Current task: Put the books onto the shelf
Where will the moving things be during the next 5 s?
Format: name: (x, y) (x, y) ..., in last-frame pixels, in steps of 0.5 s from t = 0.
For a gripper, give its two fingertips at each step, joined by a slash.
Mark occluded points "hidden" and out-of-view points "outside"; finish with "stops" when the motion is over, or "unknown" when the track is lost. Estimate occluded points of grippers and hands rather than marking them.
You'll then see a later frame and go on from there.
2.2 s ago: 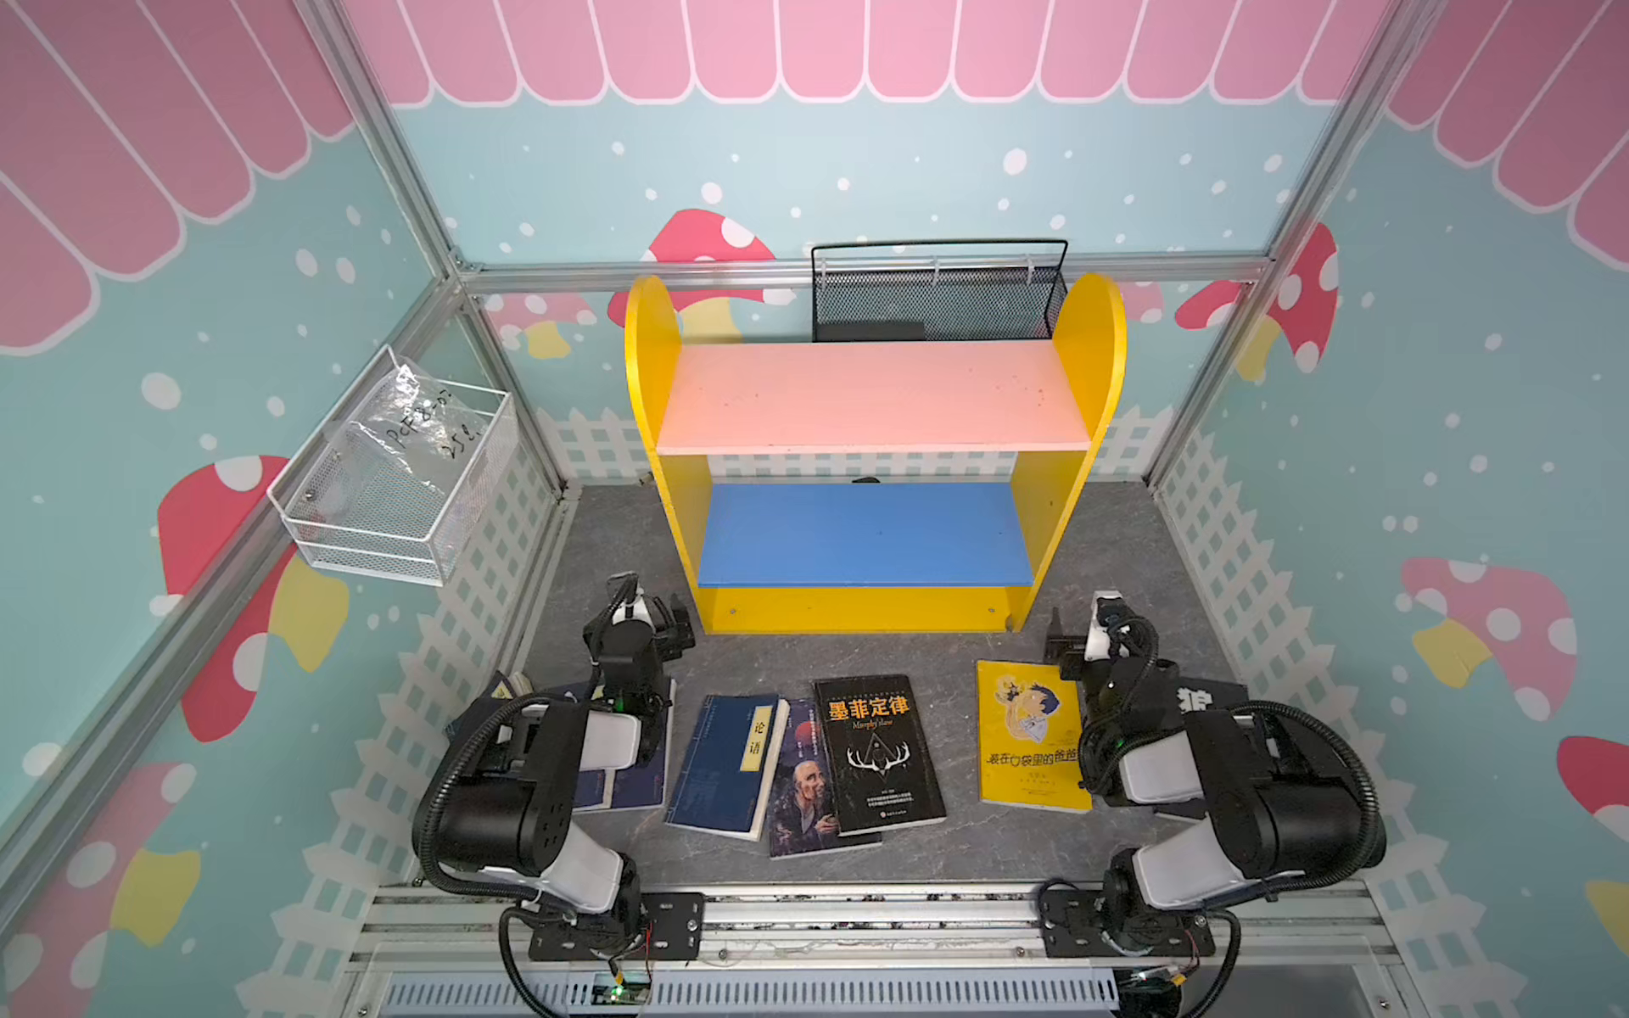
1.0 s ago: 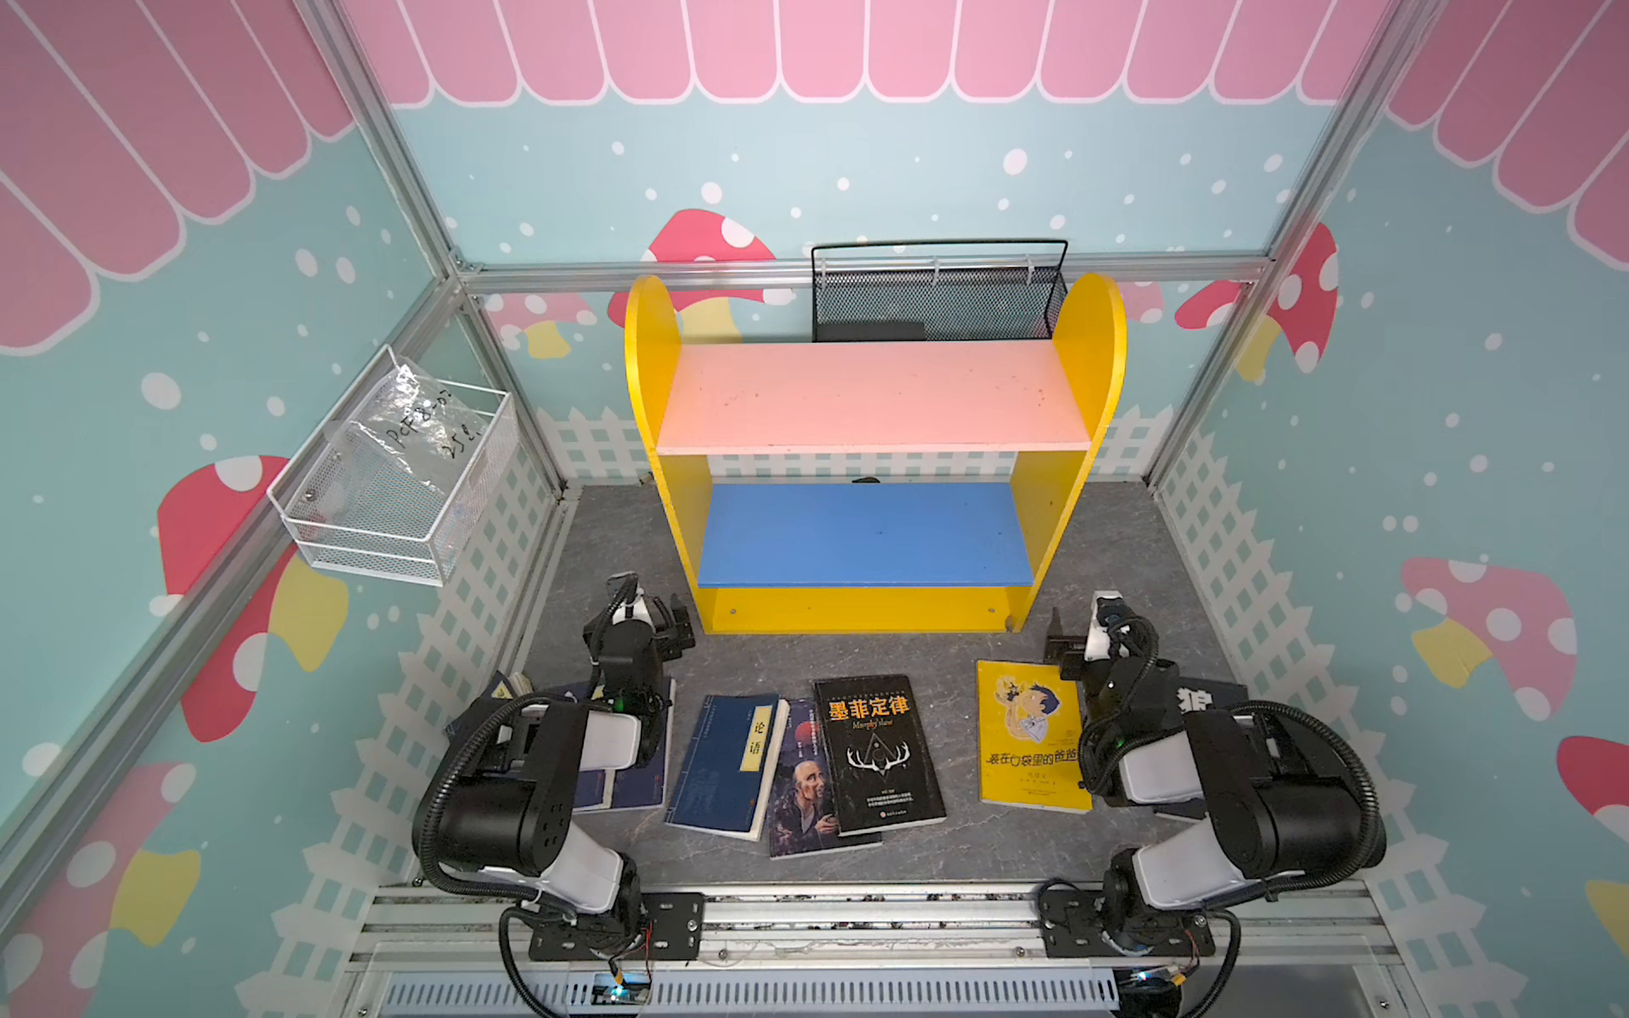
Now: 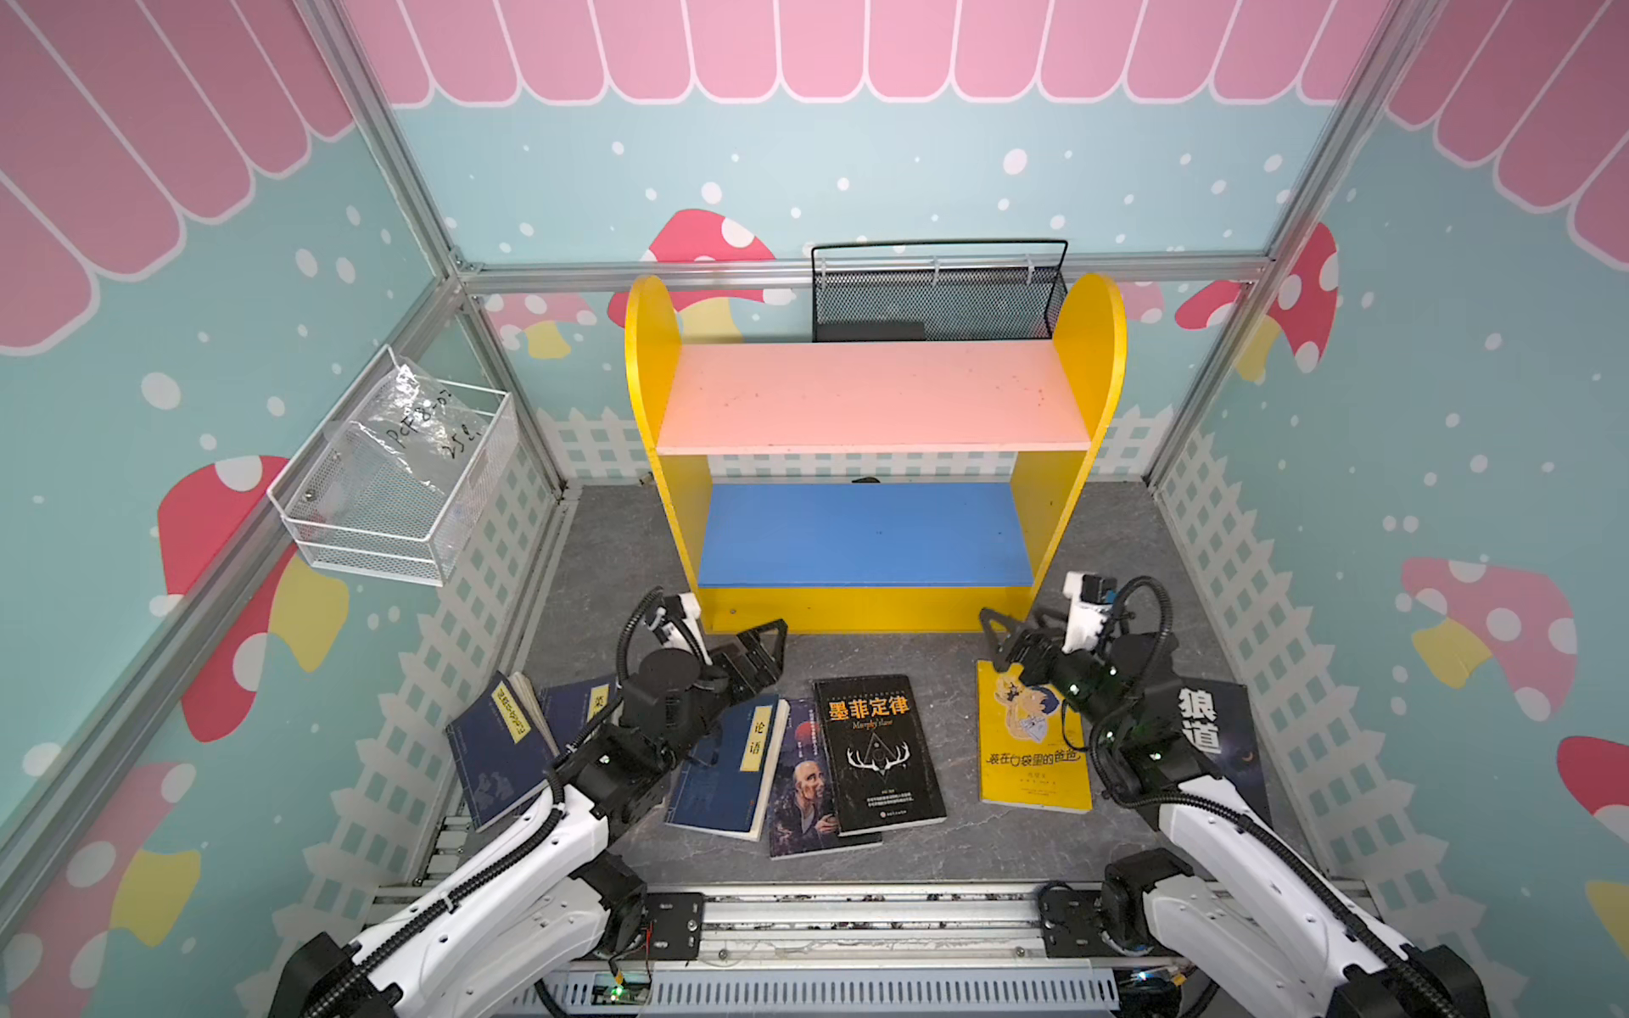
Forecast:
black book with antlers: (878, 751) (878, 751) (878, 751) (882, 751) (884, 745) (885, 737) (884, 721) (885, 710) (851, 635) (861, 618) (808, 529)
robot's left gripper: (736, 644)/(782, 623) (811, 680)/(856, 667) (802, 711)/(857, 697) (831, 765)/(879, 749) (862, 754)/(896, 741) (868, 740)/(880, 735) (858, 719)/(864, 717) (864, 704)/(869, 703) (818, 626)/(824, 626) (831, 620)/(836, 622) (791, 546)/(797, 549)
robot's right gripper: (984, 610)/(1033, 608) (918, 665)/(951, 654) (920, 661)/(969, 661) (922, 733)/(968, 727) (894, 747)/(928, 737) (894, 750)/(927, 741) (894, 727)/(930, 719) (903, 709)/(942, 700) (904, 671)/(940, 651) (881, 664)/(892, 628) (882, 669)/(887, 630)

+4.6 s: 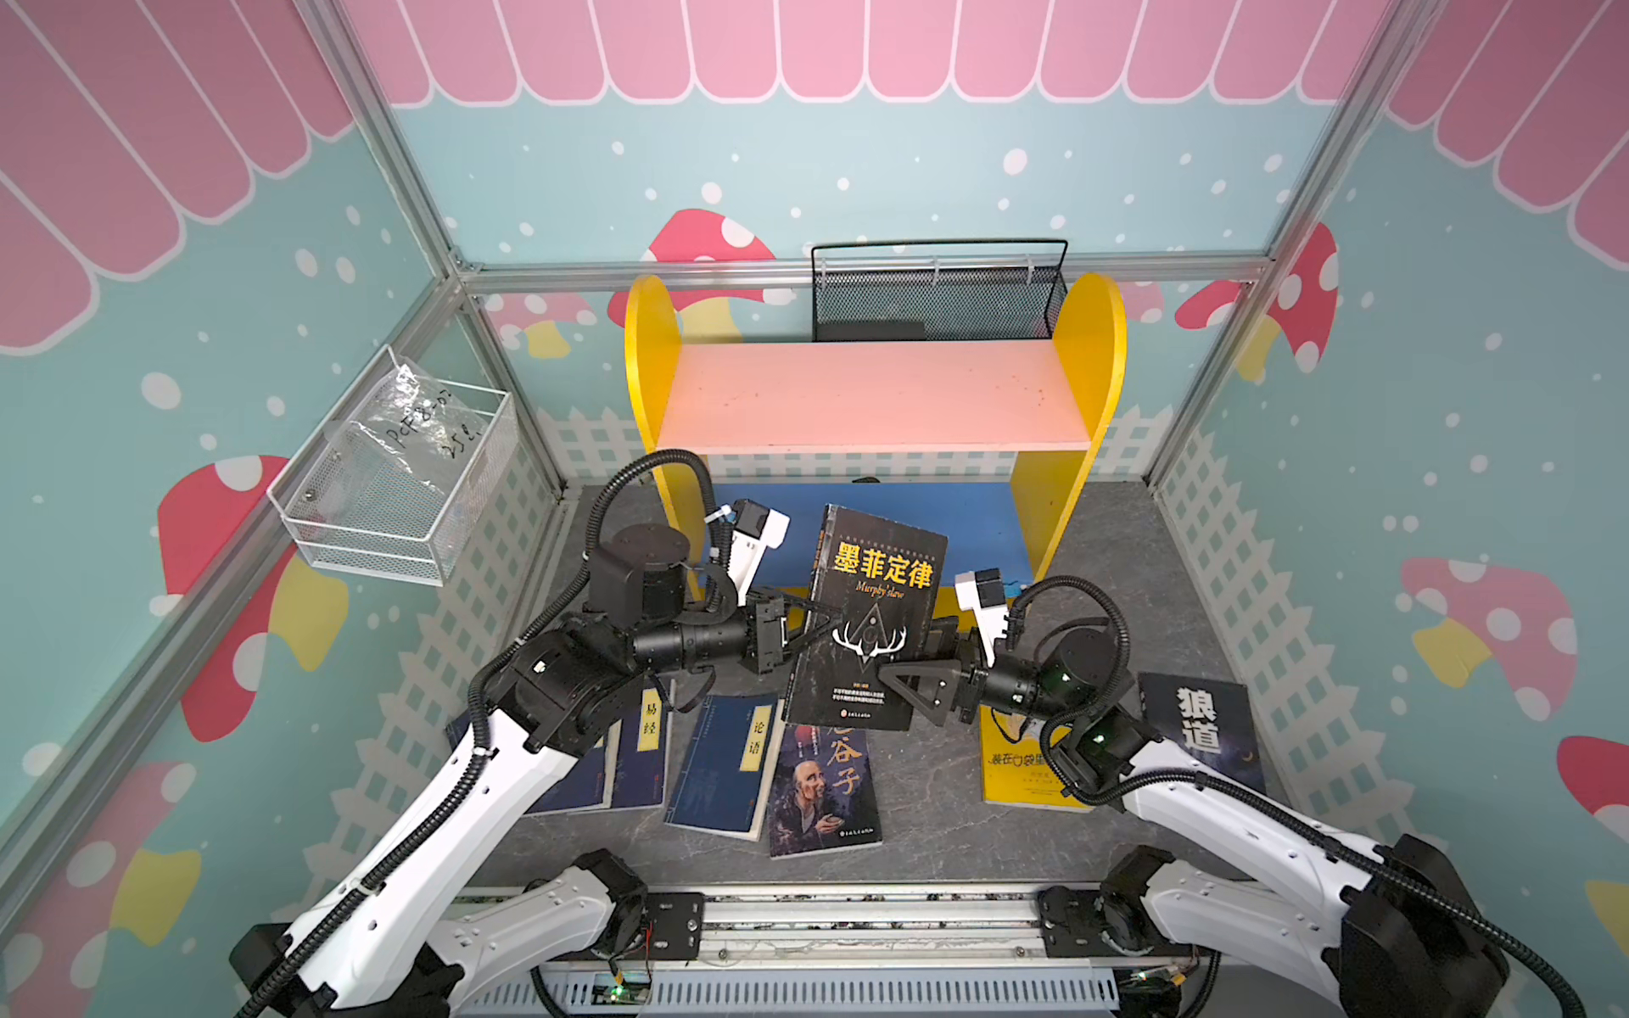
black book with antlers: (865, 618) (794, 506) (726, 383) (664, 293) (647, 305) (647, 313) (649, 316) stops
robot's left gripper: (833, 616)/(837, 617) (759, 510)/(767, 512) (681, 374)/(691, 374) (656, 333)/(666, 332) (635, 334)/(644, 332) (636, 347)/(645, 345) (642, 354)/(650, 352) (643, 355)/(652, 353) (645, 373)/(677, 368) (545, 390)/(637, 365) (395, 471)/(490, 418)
robot's right gripper: (880, 669)/(888, 633) (878, 649)/(889, 607) (864, 504)/(905, 448) (780, 438)/(831, 387) (727, 428)/(778, 382) (719, 419)/(772, 377) (718, 415)/(773, 377) (710, 418)/(767, 380) (711, 416)/(770, 380) (714, 414)/(774, 378) (724, 419)/(785, 383)

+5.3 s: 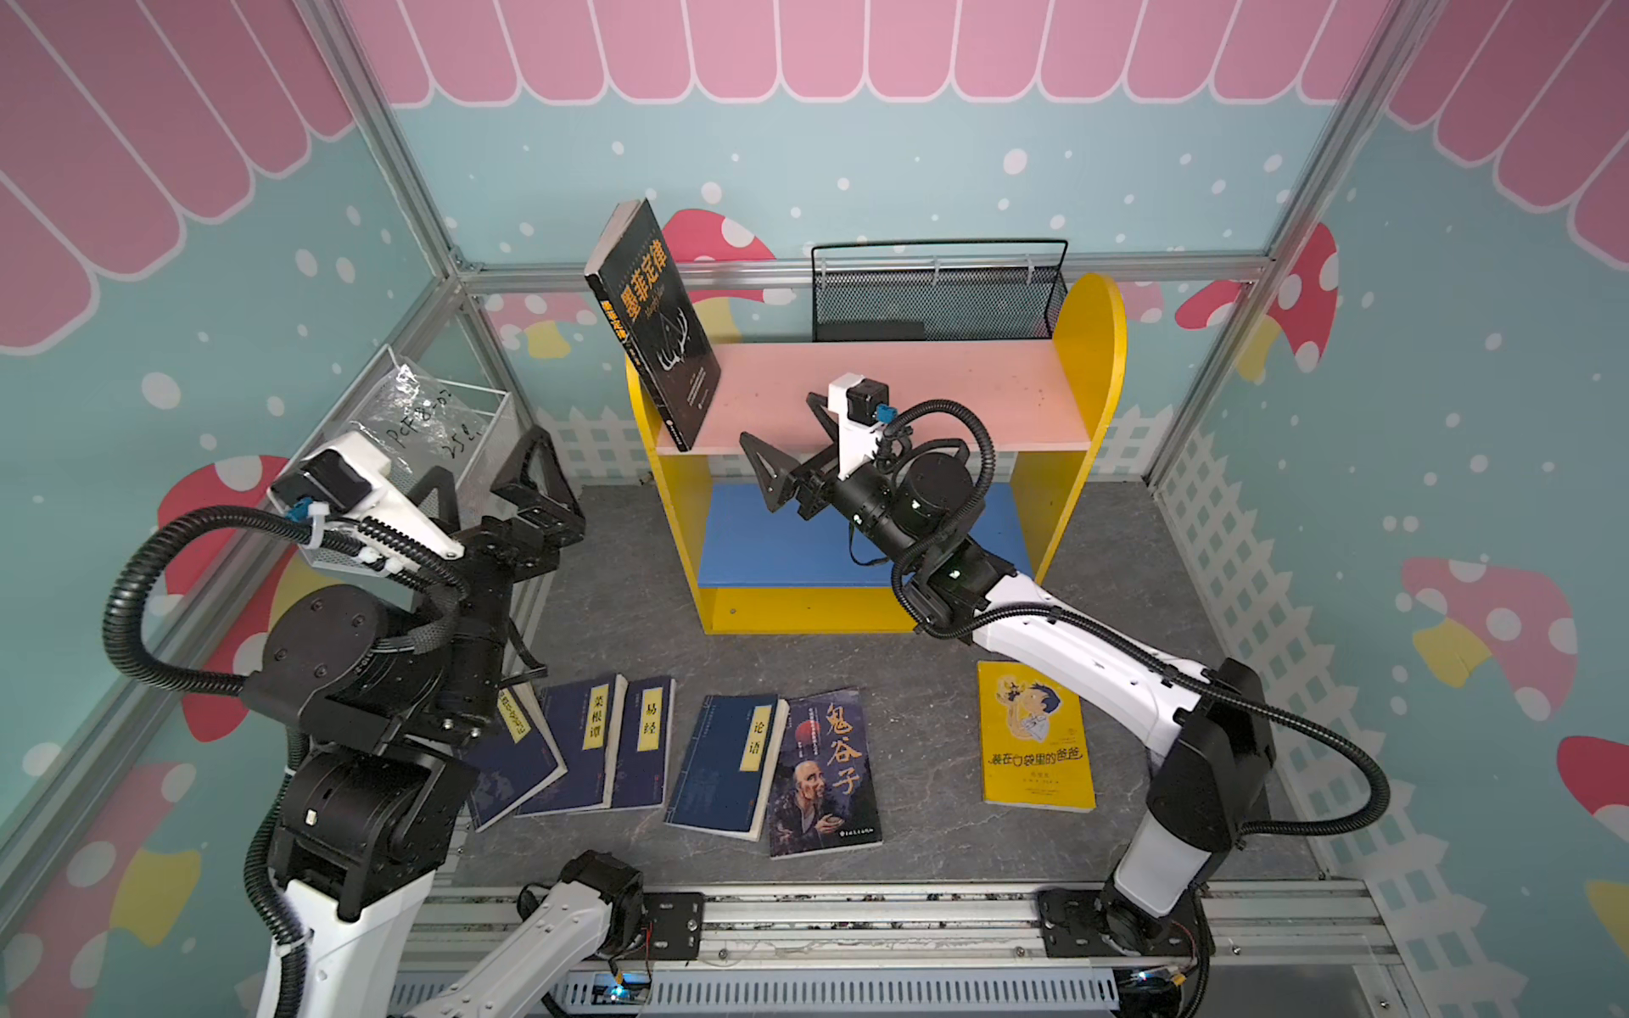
purple book with portrait: (822, 771) (822, 771) (822, 771) (822, 771) (820, 769) (827, 772) (832, 766) (835, 754) (834, 749) (831, 748) (827, 716)
blue book with yellow label: (728, 763) (728, 763) (728, 763) (722, 763) (715, 763) (706, 767) stops
robot's left gripper: (449, 467)/(541, 432) (697, 591)/(758, 580) (773, 743)/(831, 731) (782, 765)/(842, 753) (767, 759)/(827, 742) (757, 773)/(819, 759) (786, 771)/(841, 757) (790, 750)/(833, 728) (805, 733)/(833, 714) (802, 737)/(805, 735) (798, 703)/(804, 702)
robot's right gripper: (743, 436)/(806, 398) (836, 544)/(896, 500) (878, 696)/(929, 681) (870, 744)/(906, 736) (858, 742)/(894, 735) (866, 723)/(905, 717) (862, 739)/(877, 736) (858, 722)/(871, 720) (847, 724)/(859, 722) (844, 728)/(864, 723) (823, 632)/(869, 604)

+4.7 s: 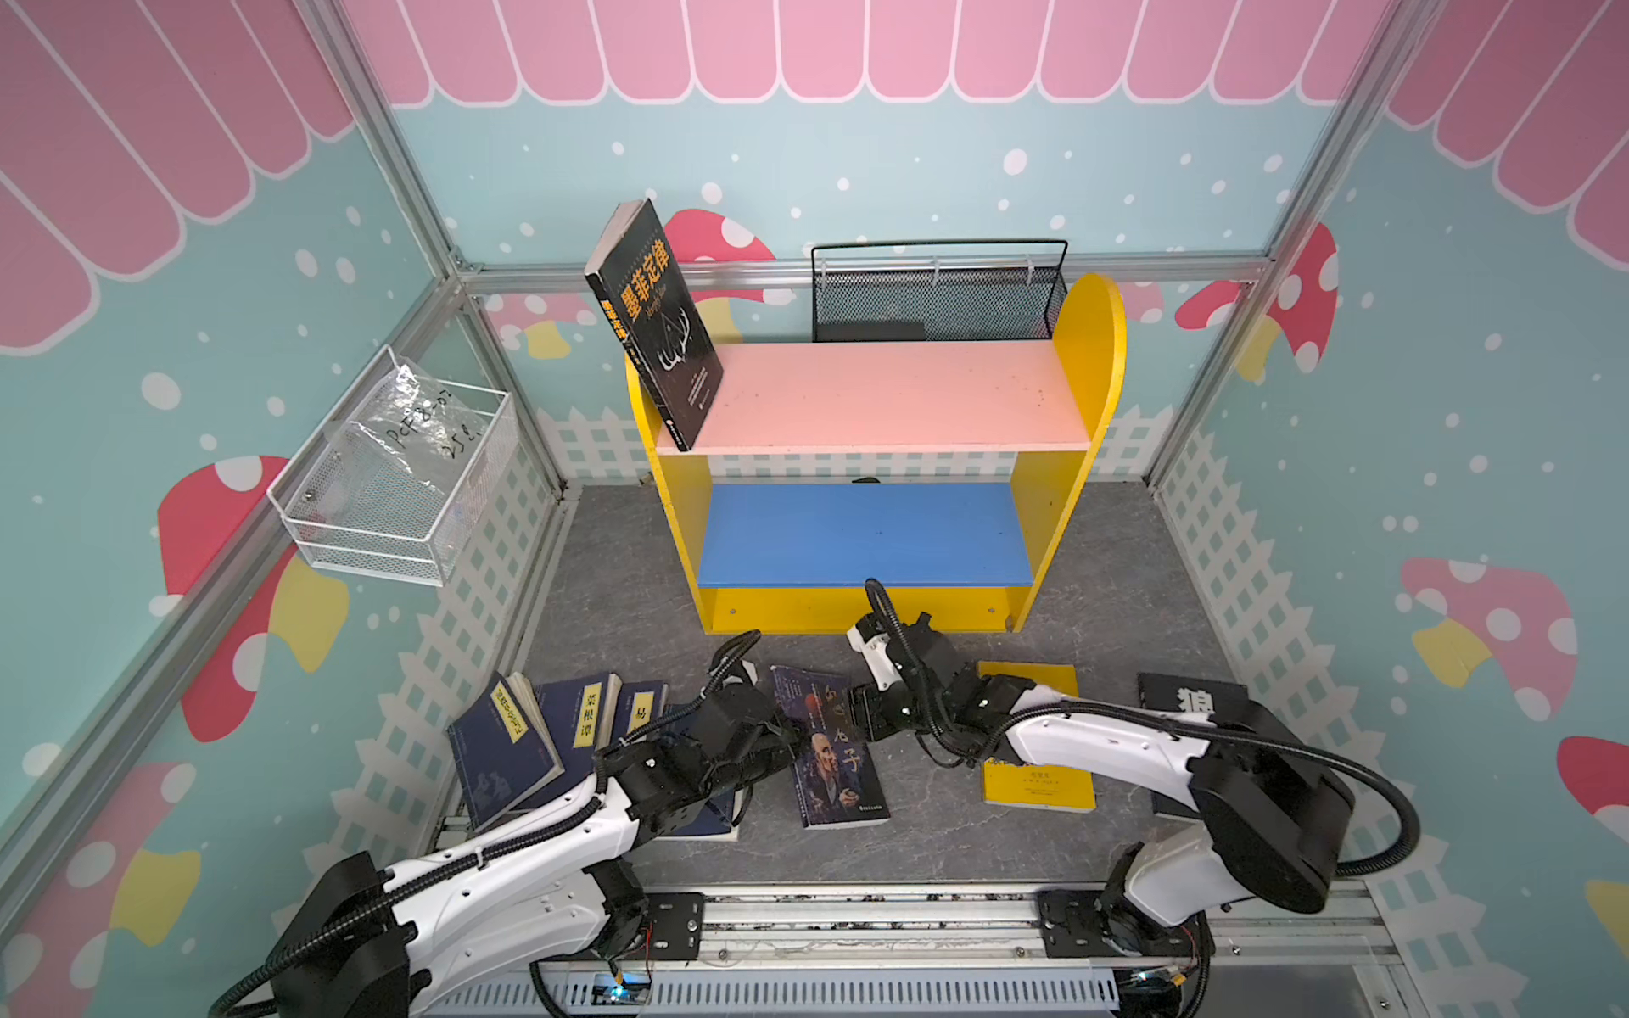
purple book with portrait: (830, 746) (825, 690) (756, 532) (721, 417) (687, 303) (689, 310) (695, 315) (691, 317) (681, 320) stops
robot's left gripper: (799, 731)/(804, 728) (799, 670)/(806, 671) (709, 523)/(717, 527) (735, 371)/(747, 373) (677, 319)/(687, 318) (679, 331)/(688, 329) (685, 336)/(694, 334) (677, 337)/(686, 335) (653, 332)/(690, 324) (609, 349)/(663, 335) (453, 405)/(524, 376)
robot's right gripper: (824, 710)/(856, 699) (863, 591)/(918, 554) (908, 480)/(984, 441) (810, 381)/(897, 341) (791, 353)/(872, 321) (756, 360)/(828, 328) (741, 389)/(807, 356) (720, 399)/(783, 365) (714, 395)/(777, 363) stops

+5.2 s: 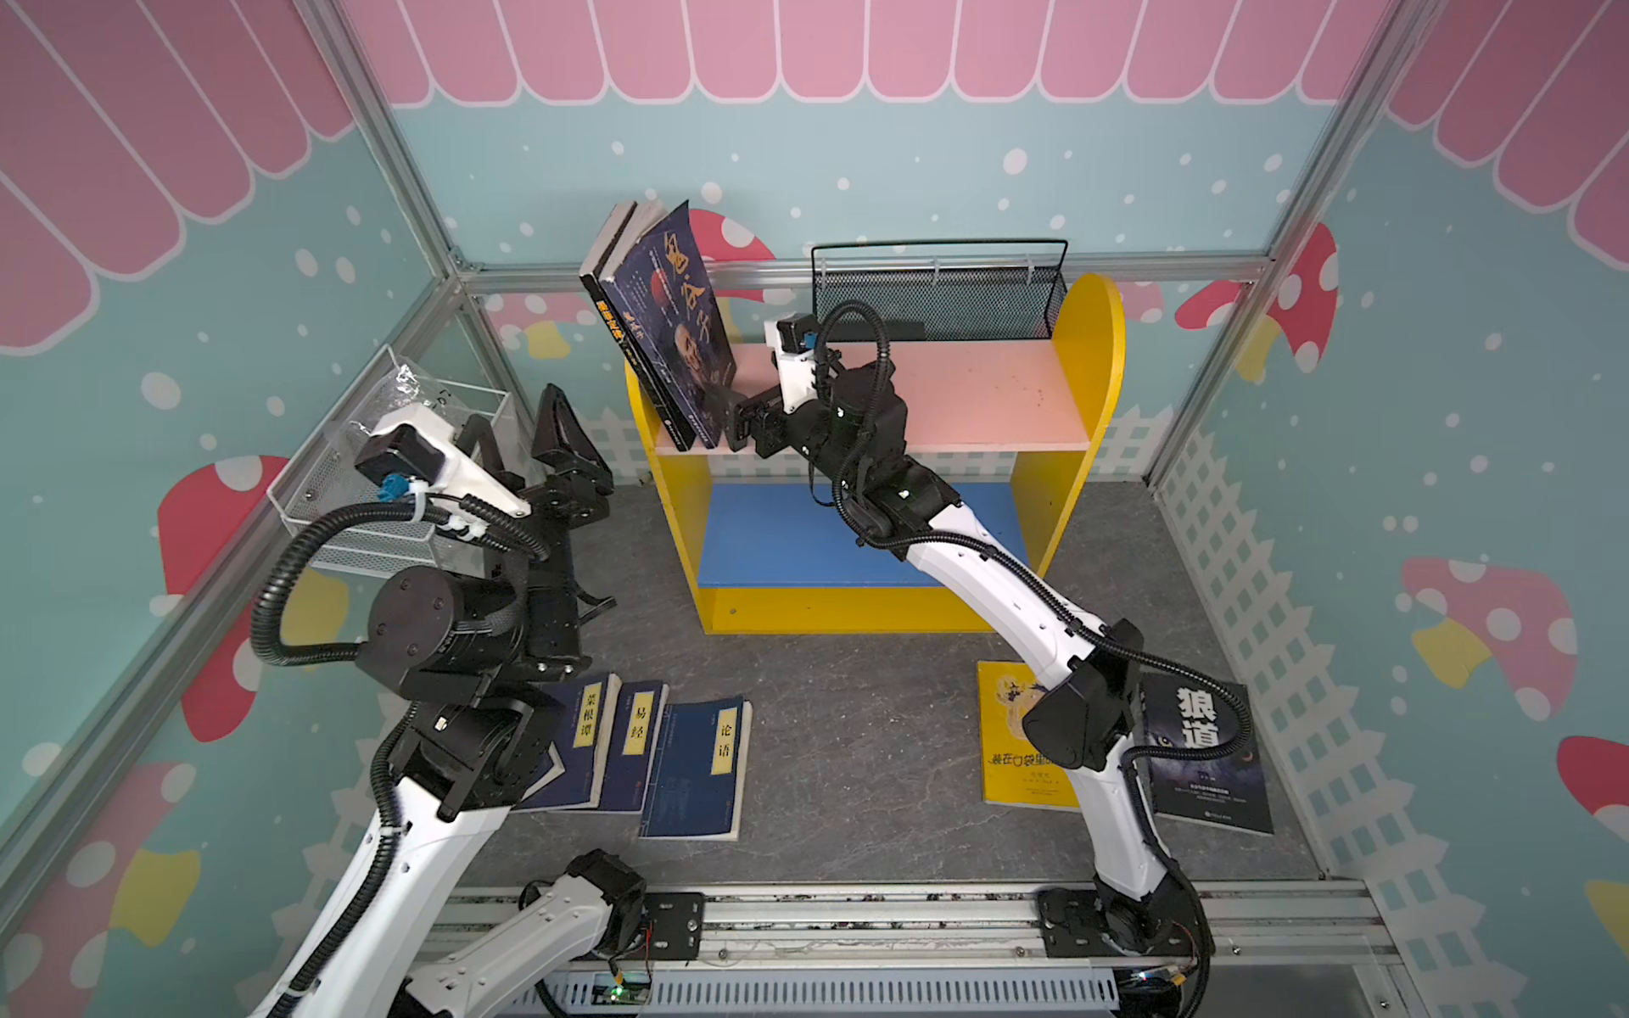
yellow book: (1033, 736) (1033, 736) (1033, 736) (1033, 736) (1033, 736) (1033, 736) (1033, 736) (1033, 736) (1033, 736) (1029, 734) (993, 738)
robot's left gripper: (483, 415)/(554, 390) (509, 431)/(579, 407) (503, 446)/(572, 422) (507, 452)/(574, 428) (503, 455)/(571, 431) (499, 461)/(567, 436) (556, 472)/(641, 456) (722, 542)/(791, 549) (855, 645)/(917, 660) (883, 683)/(944, 696) (880, 686)/(941, 700)
robot's right gripper: (706, 388)/(768, 360) (699, 386)/(758, 360) (721, 394)/(783, 368) (725, 403)/(790, 368) (708, 419)/(771, 375) (717, 415)/(784, 375) (779, 417)/(853, 375) (910, 527)/(991, 502) (1010, 661)/(1081, 671) (1033, 711)/(1095, 735) (992, 701)/(1039, 715)

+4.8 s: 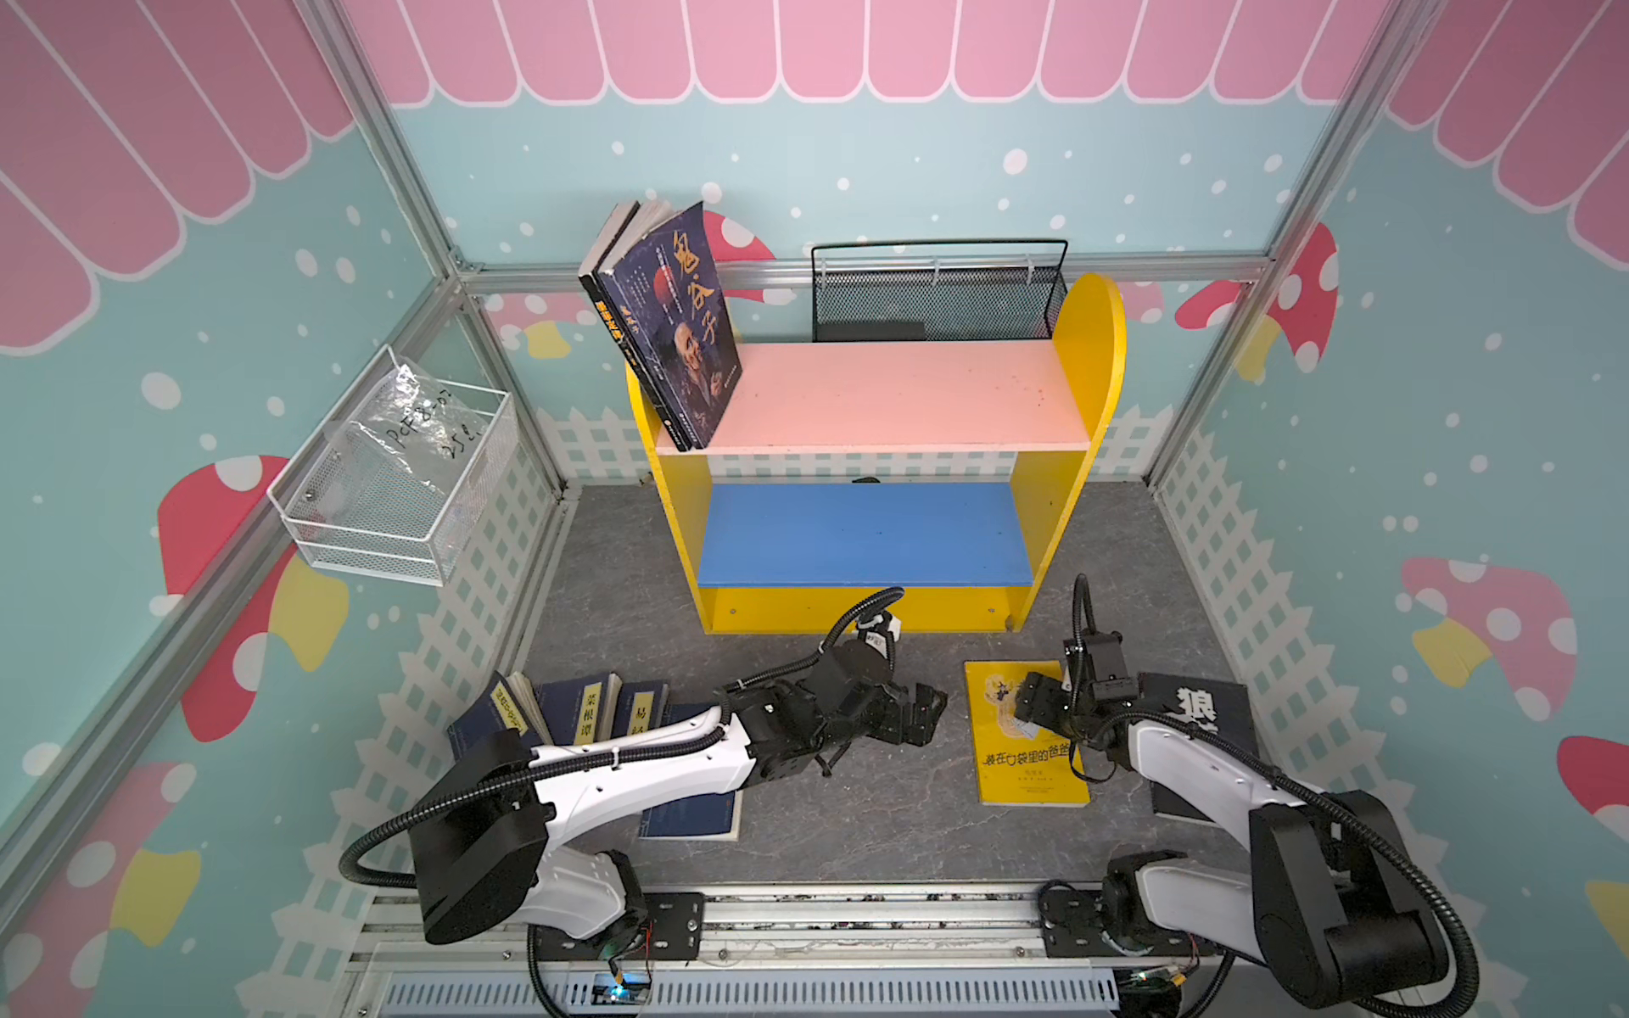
yellow book: (1023, 733) (947, 746) (905, 753) (891, 756) (896, 756) (896, 756) (899, 746) (868, 746) (871, 746) (865, 742) (856, 741)
robot's left gripper: (884, 684)/(945, 700) (865, 710)/(922, 712) (856, 729)/(908, 711) (827, 739)/(879, 713) (839, 754)/(891, 733) (828, 761)/(881, 738) (842, 730)/(892, 706) (811, 724)/(862, 703) (812, 750)/(864, 728) (841, 723)/(879, 694) (819, 737)/(843, 719)
robot's right gripper: (1017, 697)/(1066, 718) (939, 710)/(982, 718) (893, 710)/(932, 713) (868, 704)/(905, 701) (879, 708)/(917, 706) (880, 712)/(915, 710) (890, 708)/(925, 709) (875, 711)/(910, 712) (873, 712)/(906, 713) (865, 717)/(889, 717) (865, 728)/(889, 729)

